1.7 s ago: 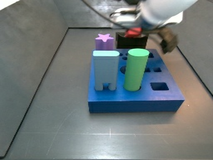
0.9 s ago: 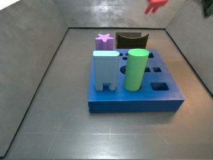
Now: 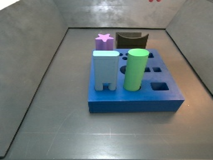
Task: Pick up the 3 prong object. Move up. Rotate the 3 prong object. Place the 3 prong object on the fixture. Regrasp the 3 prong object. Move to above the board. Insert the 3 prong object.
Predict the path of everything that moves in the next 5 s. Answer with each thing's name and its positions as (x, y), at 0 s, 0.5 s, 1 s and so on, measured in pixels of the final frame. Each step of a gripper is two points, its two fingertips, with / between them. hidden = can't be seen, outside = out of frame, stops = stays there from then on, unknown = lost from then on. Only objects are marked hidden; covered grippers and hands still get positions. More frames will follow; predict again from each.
red three-prong block: (155, 0) (155, 0) (154, 0) (154, 0) (154, 0) (154, 0) (154, 0) hidden hidden hidden (111, 0)

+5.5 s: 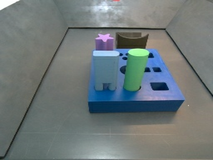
red three-prong block: (114, 0) (111, 0) (112, 0) (114, 0) (116, 0) (118, 0) (119, 3) (123, 11) (125, 20) (125, 28) (124, 33)
gripper: outside outside outside outside outside outside outside (130, 5)/(125, 2) (130, 16)/(126, 12) (130, 25)/(127, 21) (130, 31)/(125, 27)

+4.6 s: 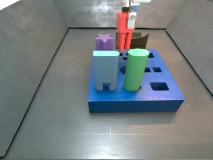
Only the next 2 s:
red three-prong block: (125, 30) (124, 34) (124, 37) (124, 41) (124, 43)
gripper: (130, 27)/(127, 23) (130, 31)/(125, 27) (132, 35)/(126, 32) (134, 36)/(127, 33) (132, 43)/(124, 40)

